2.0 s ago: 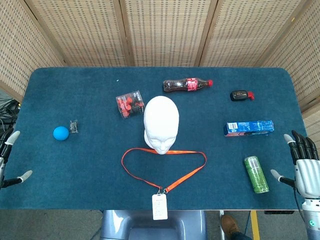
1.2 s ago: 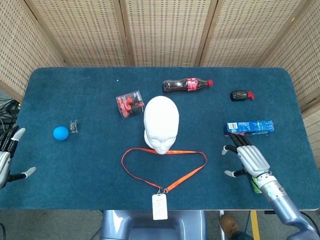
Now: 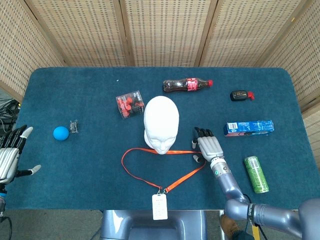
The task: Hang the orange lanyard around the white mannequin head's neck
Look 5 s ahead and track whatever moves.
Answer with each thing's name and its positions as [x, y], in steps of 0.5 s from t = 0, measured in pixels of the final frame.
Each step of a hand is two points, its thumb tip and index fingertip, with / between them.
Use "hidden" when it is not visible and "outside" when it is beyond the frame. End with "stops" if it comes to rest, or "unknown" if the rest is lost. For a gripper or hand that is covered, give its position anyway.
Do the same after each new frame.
left robot hand: [41, 166]/[33, 128] [41, 166]/[33, 128] [42, 166]/[35, 128] [58, 165]/[55, 128] [70, 160]/[70, 122] [113, 154]/[120, 134] [134, 149]/[138, 142] [138, 152]/[141, 146] [138, 151]/[140, 148] [137, 151]/[139, 148] [127, 150]/[129, 147]
right robot hand: [194, 156]/[194, 148] [197, 154]/[197, 151] [198, 155]/[198, 152] [197, 156]/[198, 153] [195, 157]/[195, 155] [195, 157]/[195, 154] [199, 156]/[199, 153] [199, 157]/[199, 153] [200, 156]/[201, 153] [199, 156]/[200, 153] [194, 157]/[194, 154]

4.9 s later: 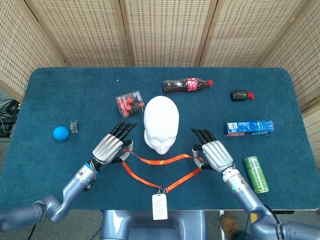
orange lanyard with white badge: [162, 184] [158, 173] [158, 152] [160, 132] [162, 131] [162, 134] [162, 134] [162, 134] [162, 134] [162, 134] [162, 140]
left robot hand: [128, 153]/[130, 150] [123, 137]/[125, 133] [121, 121]/[122, 117] [121, 107]/[122, 104] [124, 108]/[122, 83] [116, 113]/[113, 74] [79, 130]/[75, 91] [59, 148]/[51, 109] [51, 154]/[43, 116] [52, 154]/[44, 116] [53, 155]/[46, 117]
right robot hand: [195, 160]/[195, 157] [190, 147]/[190, 143] [191, 128]/[192, 125] [197, 108]/[198, 104] [199, 103]/[205, 78] [212, 108]/[221, 68] [237, 125]/[243, 93] [224, 158]/[219, 139] [200, 173]/[189, 161] [184, 174]/[175, 163] [181, 180]/[172, 170]

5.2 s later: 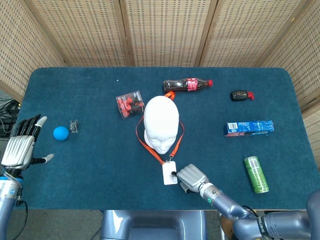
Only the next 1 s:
orange lanyard with white badge: [162, 143] [161, 148] [161, 149]
left robot hand: [53, 155]/[46, 117] [53, 155]/[46, 117] [49, 160]/[42, 122]
right robot hand: [181, 184]/[172, 174] [175, 186]/[165, 178] [213, 163]/[202, 149]

